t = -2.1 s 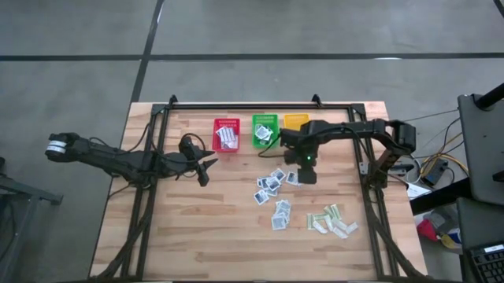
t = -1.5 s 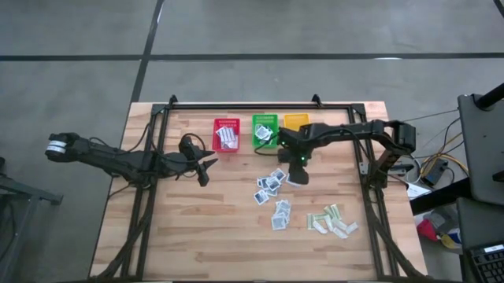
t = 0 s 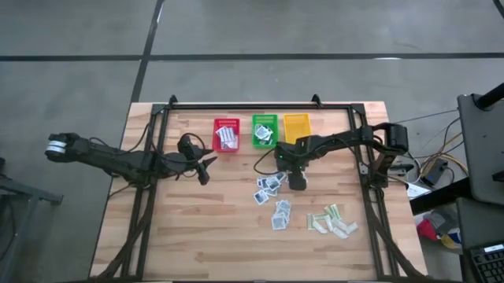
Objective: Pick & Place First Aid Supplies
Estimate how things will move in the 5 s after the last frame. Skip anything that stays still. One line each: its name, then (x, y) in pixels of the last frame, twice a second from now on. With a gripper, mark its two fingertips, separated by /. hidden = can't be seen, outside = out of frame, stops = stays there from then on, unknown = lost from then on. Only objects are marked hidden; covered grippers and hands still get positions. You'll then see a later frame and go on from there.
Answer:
white and blue square packet: (292, 178) hidden hidden hidden (280, 157) (271, 137) (266, 118) (263, 128) (262, 132) stops
robot's right gripper: (291, 180)/(290, 173) (288, 176)/(288, 173) (289, 174)/(289, 174) (287, 172)/(287, 172) (286, 162)/(286, 162) (270, 131)/(270, 131) (269, 107)/(269, 107) (262, 111)/(262, 111) (263, 120)/(263, 120) (281, 158)/(281, 158) (276, 176)/(276, 176)

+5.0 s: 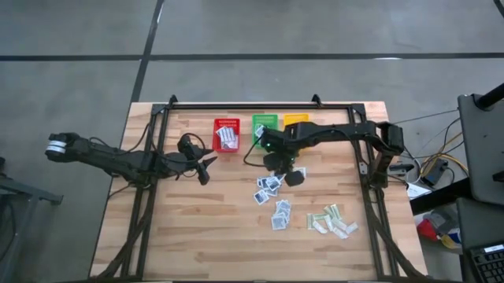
white and blue square packet: (261, 197) (261, 197) (261, 197) (261, 197) (261, 197) (261, 196) (261, 196) (259, 196) (257, 197) (247, 194) (244, 188)
robot's left gripper: (213, 151)/(217, 156) (213, 151)/(217, 156) (213, 151)/(217, 156) (213, 152)/(216, 157) (212, 149)/(215, 155) (211, 158)/(213, 164) (210, 167)/(211, 174) stops
robot's right gripper: (276, 176)/(276, 176) (266, 187)/(266, 187) (264, 195)/(260, 191) (261, 199)/(255, 193) (261, 196)/(256, 189) (261, 196)/(257, 189) (265, 199)/(261, 194) (263, 197)/(262, 194) (257, 195)/(256, 195) (247, 195)/(246, 195) (247, 182)/(247, 182)

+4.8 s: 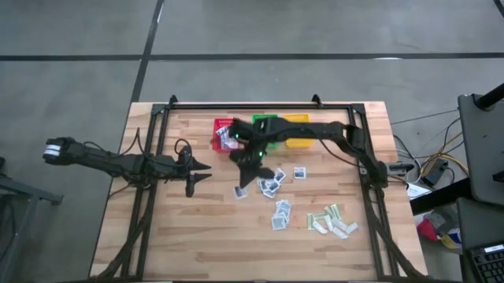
white and blue square packet: (240, 192) (250, 182) hidden hidden hidden (262, 134) (261, 133) (262, 134) (264, 134) stops
robot's right gripper: (242, 189)/(242, 189) (250, 179)/(250, 179) (243, 171)/(243, 171) (279, 164)/(279, 164) (281, 146)/(281, 146) (263, 121)/(263, 121) (263, 124)/(263, 124) (267, 131)/(267, 131) (268, 133)/(268, 133) (268, 132)/(267, 129) (275, 130)/(275, 123)

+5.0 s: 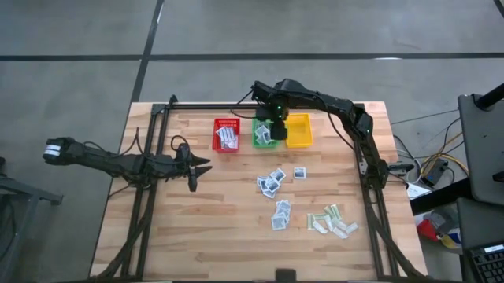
robot's right gripper: (275, 130)/(275, 123) (286, 136)/(286, 130) (295, 141)/(296, 136) (305, 156)/(305, 150) (313, 166)/(313, 162) (315, 172)/(315, 168) (315, 172)/(315, 168) (315, 172)/(315, 169) (310, 172)/(310, 168) (301, 176)/(301, 168) (304, 175)/(303, 167)

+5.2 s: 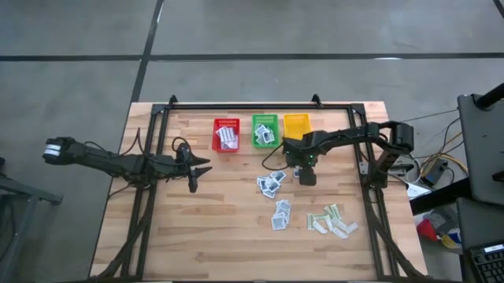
white and blue square packet: (299, 173) (300, 171) (298, 173) (299, 173) (297, 166) (272, 135) (264, 129) (261, 132) (261, 134) stops
robot's right gripper: (303, 174)/(303, 167) (303, 171)/(303, 168) (302, 170)/(302, 170) (305, 176)/(305, 176) (294, 170)/(294, 170) (275, 136)/(275, 136) (269, 129)/(269, 129) (265, 133)/(265, 133) (266, 133)/(266, 130) (267, 128)/(268, 123) (277, 152)/(276, 147)

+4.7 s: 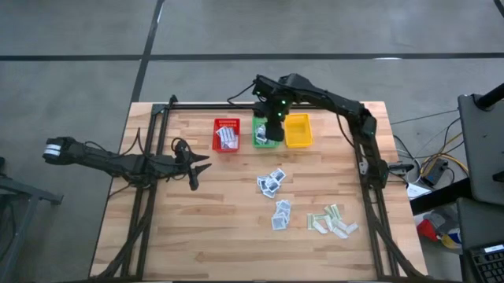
white and blue square packet: (278, 175) (278, 175) (278, 175) (278, 175) (278, 175) (278, 174) (278, 172) (281, 170) (283, 168) (282, 163) (276, 161)
robot's right gripper: (268, 134)/(268, 129) (283, 163)/(283, 158) (296, 176)/(296, 173) (288, 181)/(286, 176) (278, 176)/(275, 170) (279, 176)/(276, 170) (279, 174)/(278, 171) (282, 169)/(282, 169) (285, 168)/(285, 168) (283, 162)/(283, 162) (277, 159)/(277, 159)

